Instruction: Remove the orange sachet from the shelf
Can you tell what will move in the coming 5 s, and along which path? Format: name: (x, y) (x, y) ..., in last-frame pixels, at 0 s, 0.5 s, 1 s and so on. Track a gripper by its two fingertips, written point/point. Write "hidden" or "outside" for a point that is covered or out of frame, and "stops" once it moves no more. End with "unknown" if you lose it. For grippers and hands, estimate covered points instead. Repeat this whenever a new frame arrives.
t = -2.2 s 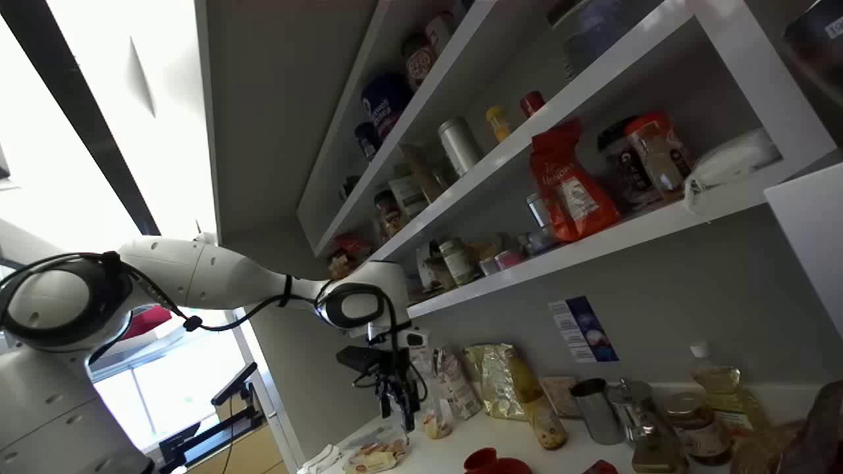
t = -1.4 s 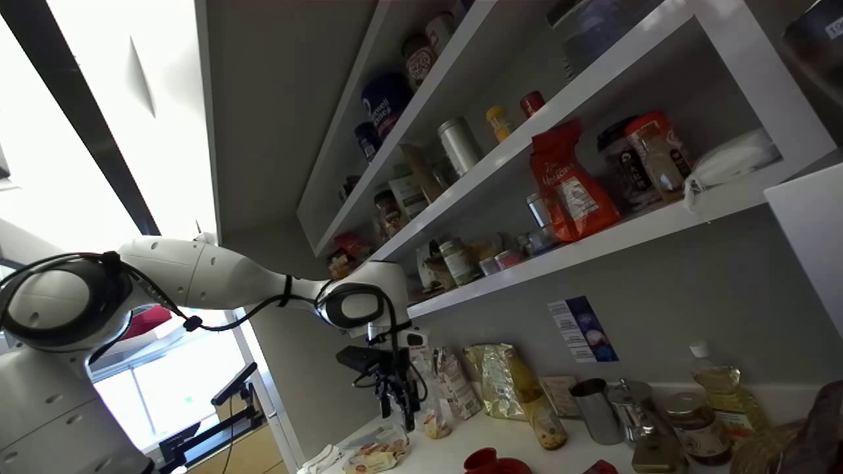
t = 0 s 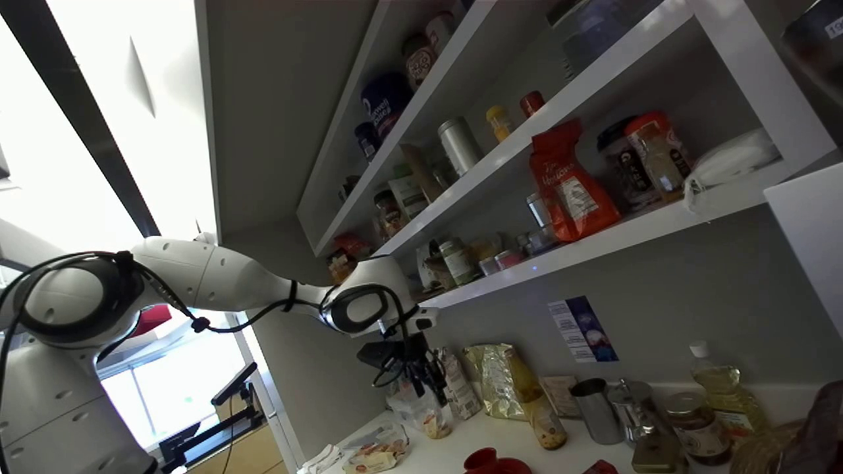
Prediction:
gripper: (444, 407)/(424, 398) (478, 358)/(460, 356) (490, 327)/(476, 327) (484, 302)/(475, 302) (502, 278)/(493, 279) (536, 234)/(527, 238) (539, 202)/(534, 209) (551, 192)/(544, 200) (560, 188)/(549, 200) (566, 190)/(560, 196) (564, 194)/(563, 195)

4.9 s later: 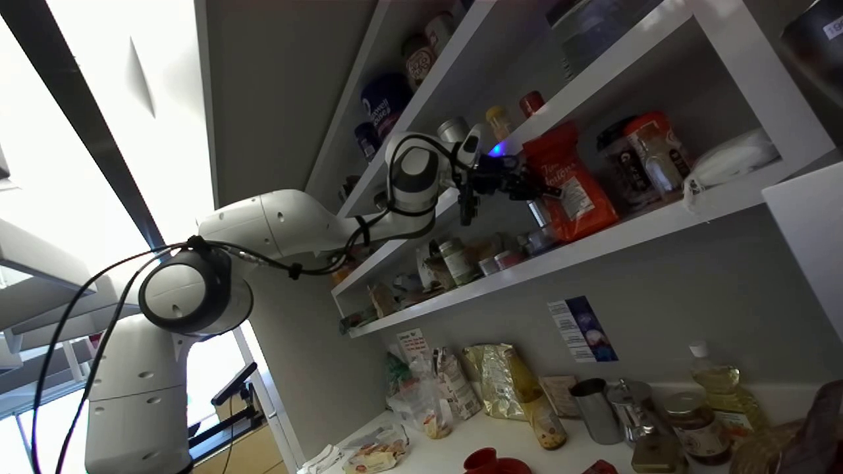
orange sachet: (568, 187) (559, 190) (503, 212) (442, 259) (393, 315) (382, 359) (395, 395) (408, 424) (421, 431) stops
gripper: (564, 194)/(563, 194) (558, 197)/(557, 198) (502, 222)/(502, 223) (438, 267)/(438, 267) (388, 323)/(388, 324) (355, 376)/(354, 376) (378, 413)/(377, 413) (404, 430)/(403, 430) (416, 435)/(415, 435) (422, 435)/(422, 435) (420, 442)/(418, 443)

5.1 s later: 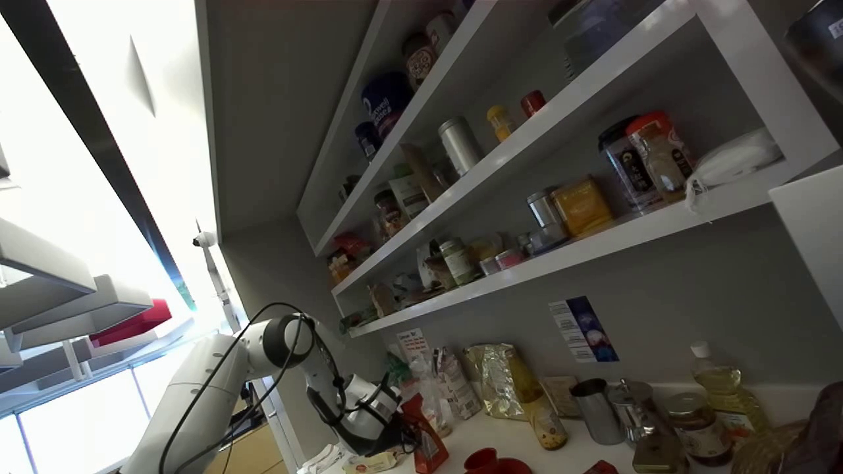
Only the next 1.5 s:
gripper: (421, 445)/(417, 447) (417, 462)/(401, 467) (408, 441)/(385, 446) (417, 397)/(395, 403)

